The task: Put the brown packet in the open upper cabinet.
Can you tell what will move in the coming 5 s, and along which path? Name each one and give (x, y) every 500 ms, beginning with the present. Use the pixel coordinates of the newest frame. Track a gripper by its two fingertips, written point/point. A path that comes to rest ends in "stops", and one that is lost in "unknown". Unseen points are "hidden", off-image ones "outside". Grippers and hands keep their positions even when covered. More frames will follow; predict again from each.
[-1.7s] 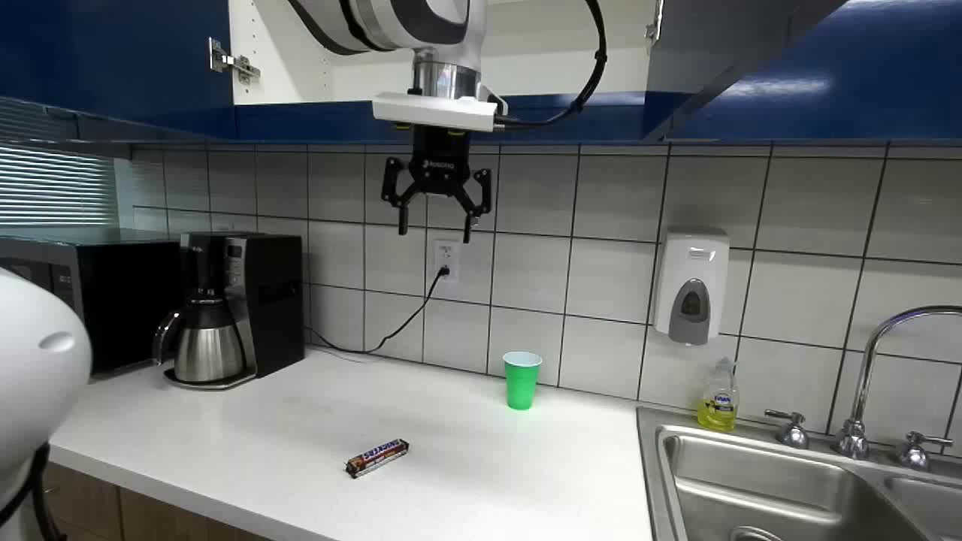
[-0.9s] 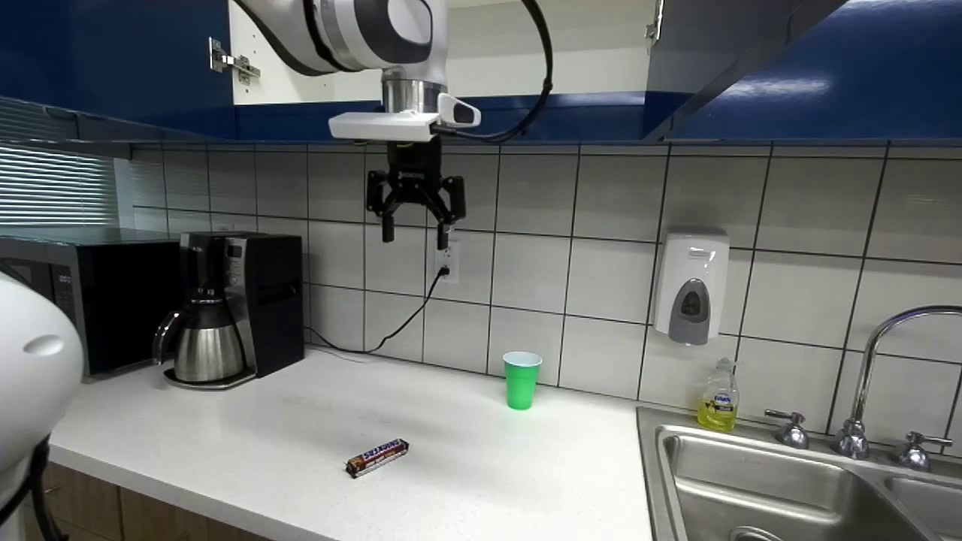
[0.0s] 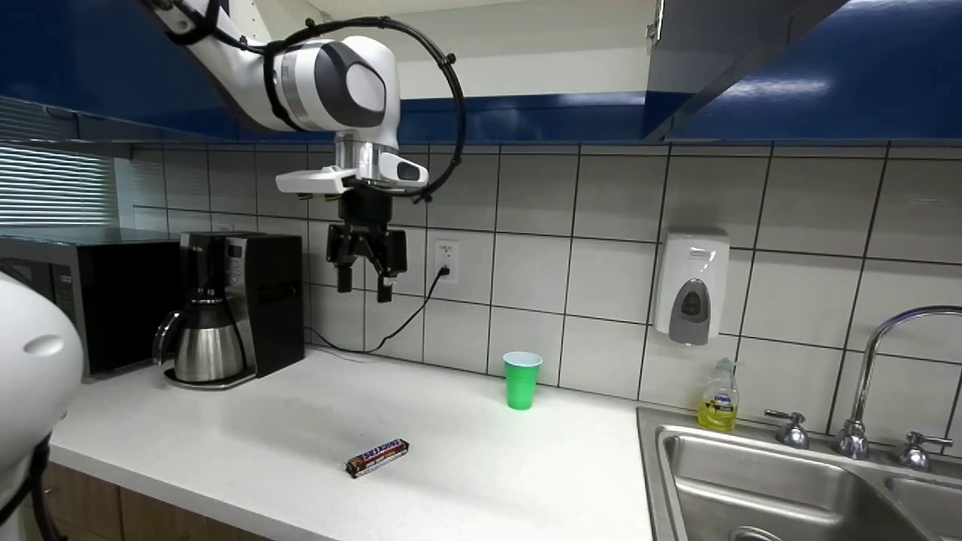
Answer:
gripper: (386, 301)/(346, 293) (388, 333)/(352, 323) (396, 369)/(363, 357) (404, 393)/(372, 380) (400, 413)/(368, 400) (394, 428)/(364, 413) (390, 445)/(361, 429) (392, 457)/(363, 440) (390, 462)/(362, 446) (389, 465)/(361, 448) (381, 463)/(366, 454)

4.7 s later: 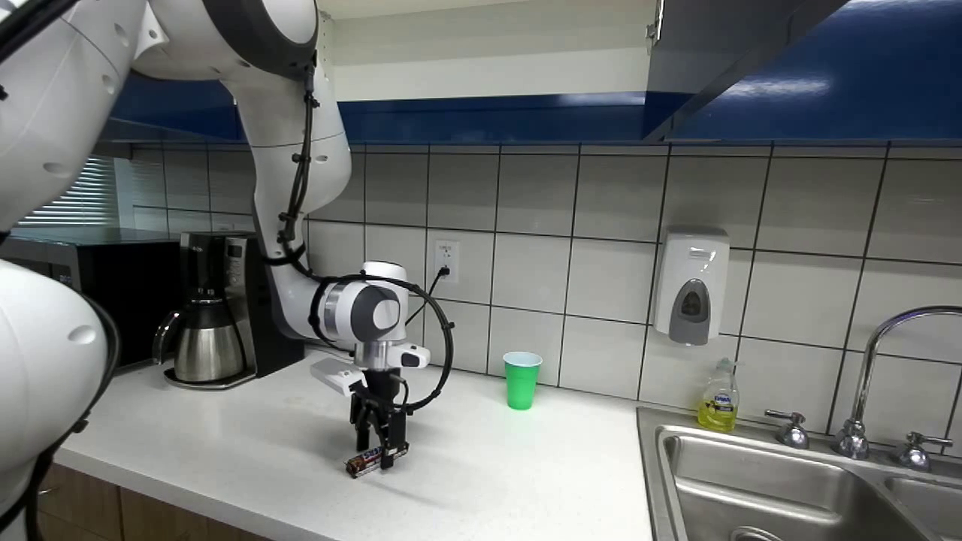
brown candy bar packet: (377, 458) (378, 453) (378, 447) (384, 427) (380, 406) (370, 377) (365, 332) (365, 264) (377, 152) (386, 51) (393, 30)
gripper: (388, 466)/(362, 451) (378, 460)/(368, 453) (379, 457)/(371, 452) (389, 430)/(381, 426) (386, 408)/(375, 405) (378, 392)/(365, 391) (375, 349)/(361, 348) (375, 273)/(359, 273) (392, 140)/(376, 142) (399, 52)/(383, 56) (403, 33)/(389, 36)

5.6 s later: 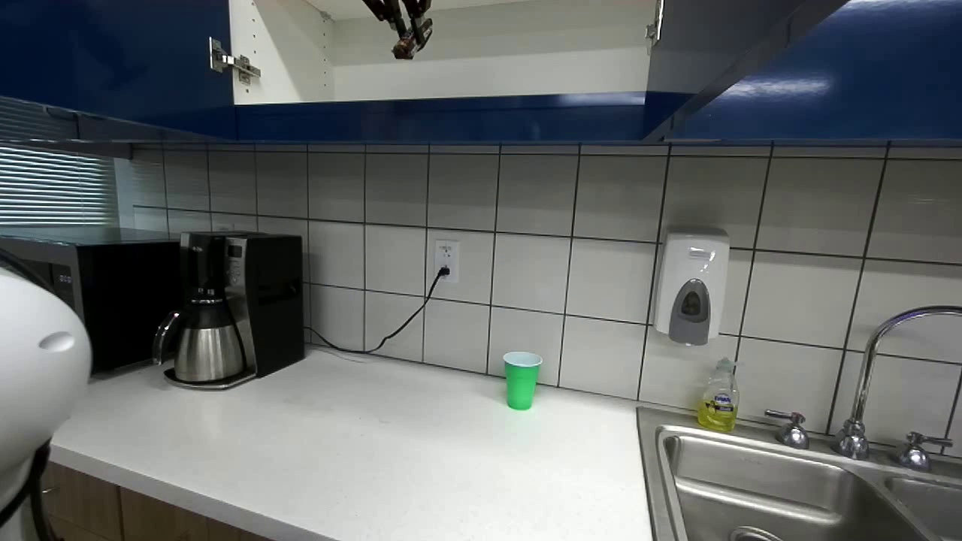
brown candy bar packet: (412, 39) (422, 60) (429, 77) (432, 86) (434, 92) stops
gripper: (422, 43)/(409, 46) (430, 64)/(418, 67) (437, 81)/(425, 83) (440, 89)/(429, 91) (443, 95)/(433, 97) (455, 95)/(429, 99) (461, 81)/(423, 87) (455, 60)/(416, 66) (445, 67)/(403, 73) (422, 81)/(374, 86) (402, 140)/(350, 143)

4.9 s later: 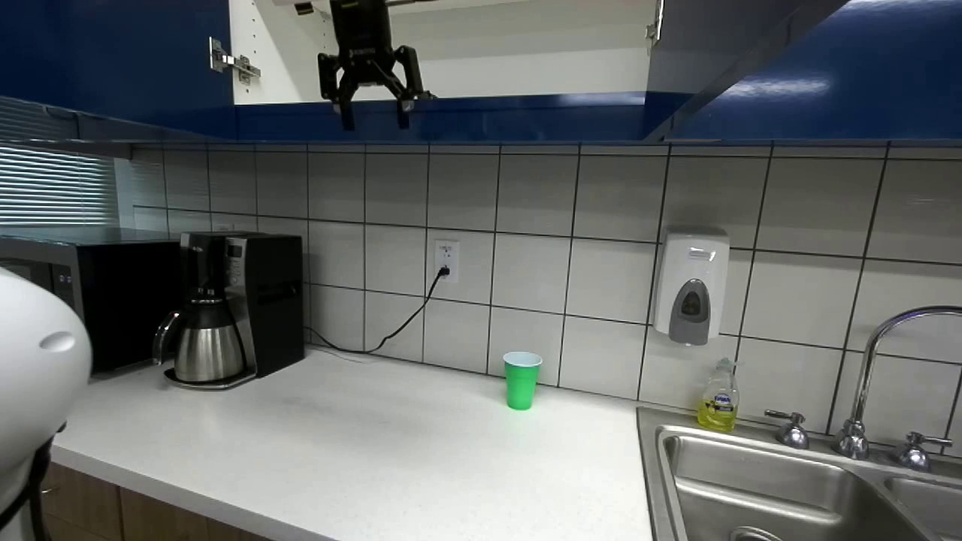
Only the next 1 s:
gripper: (405, 130)/(353, 132) (384, 212)/(329, 212) (368, 261)/(310, 261)

